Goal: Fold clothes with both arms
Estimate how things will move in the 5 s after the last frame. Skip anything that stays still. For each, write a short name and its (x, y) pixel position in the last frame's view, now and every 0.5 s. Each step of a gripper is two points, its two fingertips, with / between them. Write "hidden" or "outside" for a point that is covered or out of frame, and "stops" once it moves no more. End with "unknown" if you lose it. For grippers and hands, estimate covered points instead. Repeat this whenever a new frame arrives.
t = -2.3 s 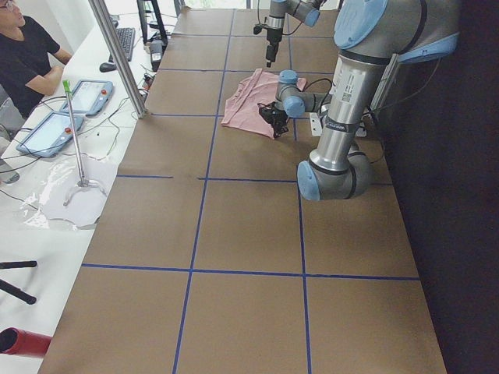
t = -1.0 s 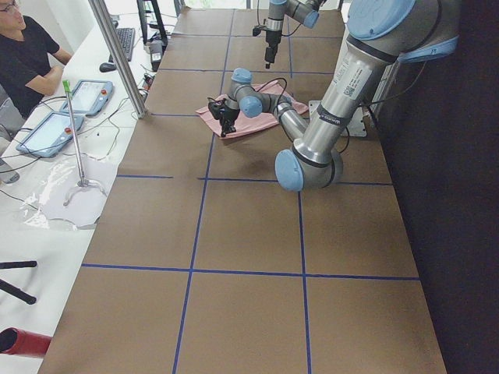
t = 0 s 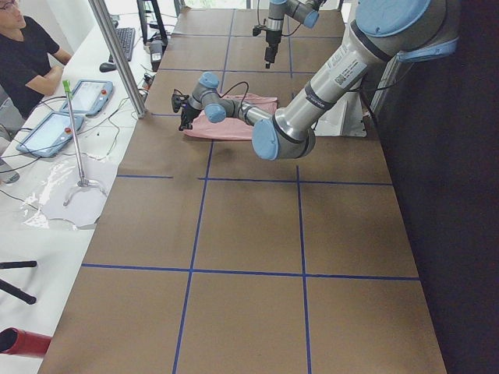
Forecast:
robot's left gripper: (181, 130)/(181, 130) (179, 131)/(178, 124) (200, 125)/(196, 111) (252, 127)/(243, 114) (280, 137)/(269, 126) (284, 140)/(273, 130) (285, 141)/(274, 132) (282, 140)/(277, 136) (279, 137)/(279, 136) stops
robot's right gripper: (268, 69)/(272, 64) (266, 69)/(271, 64) (265, 69)/(270, 63) (265, 68)/(269, 63) (264, 69)/(269, 63) (264, 69)/(268, 64) (264, 69)/(268, 64) (264, 69)/(268, 64) (264, 69)/(268, 63) (265, 76)/(271, 70) (261, 94)/(270, 87)

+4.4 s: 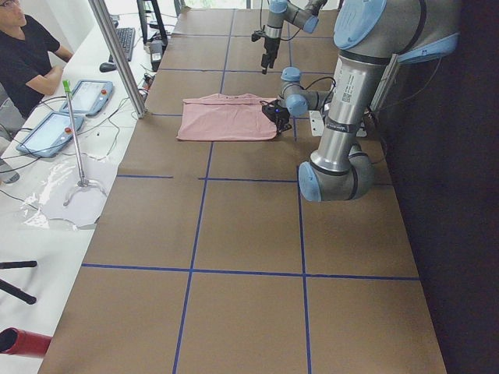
pink shirt: (230, 118) (230, 118) (230, 118) (230, 118) (230, 118) (229, 117) (231, 117) (237, 117) (243, 116) (244, 117) (239, 118)
robot's left gripper: (278, 135)/(278, 134) (278, 134)/(278, 133) (278, 132)/(277, 132) (278, 132)/(277, 132) (278, 132)/(277, 132) (277, 132)/(277, 132) (277, 131)/(276, 131) (283, 126)/(283, 126) (296, 121)/(296, 121) (291, 117)/(291, 117) (266, 118)/(265, 118)
robot's right gripper: (264, 73)/(270, 68) (262, 91)/(271, 84) (261, 102)/(270, 94) (263, 104)/(271, 96) (264, 104)/(270, 98) (266, 103)/(268, 101) (267, 101)/(267, 100) (269, 98)/(269, 98) (279, 93)/(280, 93) (278, 93)/(278, 93) (262, 94)/(262, 94)

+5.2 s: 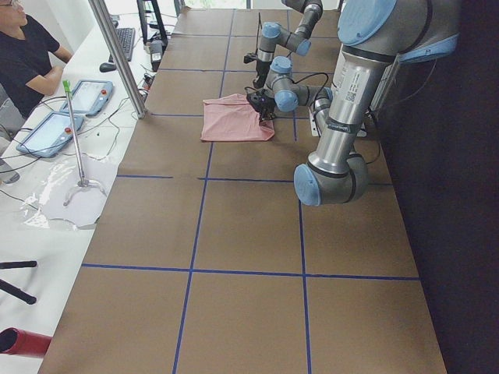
pink shirt: (236, 118) (232, 118) (223, 118) (219, 118) stops
robot's left gripper: (259, 122)/(259, 122) (242, 118)/(242, 118) (200, 132)/(197, 127) (192, 143)/(184, 127) (183, 146)/(178, 128) (170, 174)/(173, 154) (174, 208)/(186, 187) (184, 240)/(200, 218) (200, 264)/(212, 240) (215, 268)/(224, 242) (219, 266)/(227, 240)
robot's right gripper: (257, 96)/(257, 96) (235, 95)/(236, 95) (200, 99)/(202, 99) (183, 85)/(194, 83) (174, 53)/(185, 49) (198, 17)/(201, 9) (237, 3)/outside (250, 2)/outside (251, 3)/outside (252, 5)/outside (253, 6)/outside

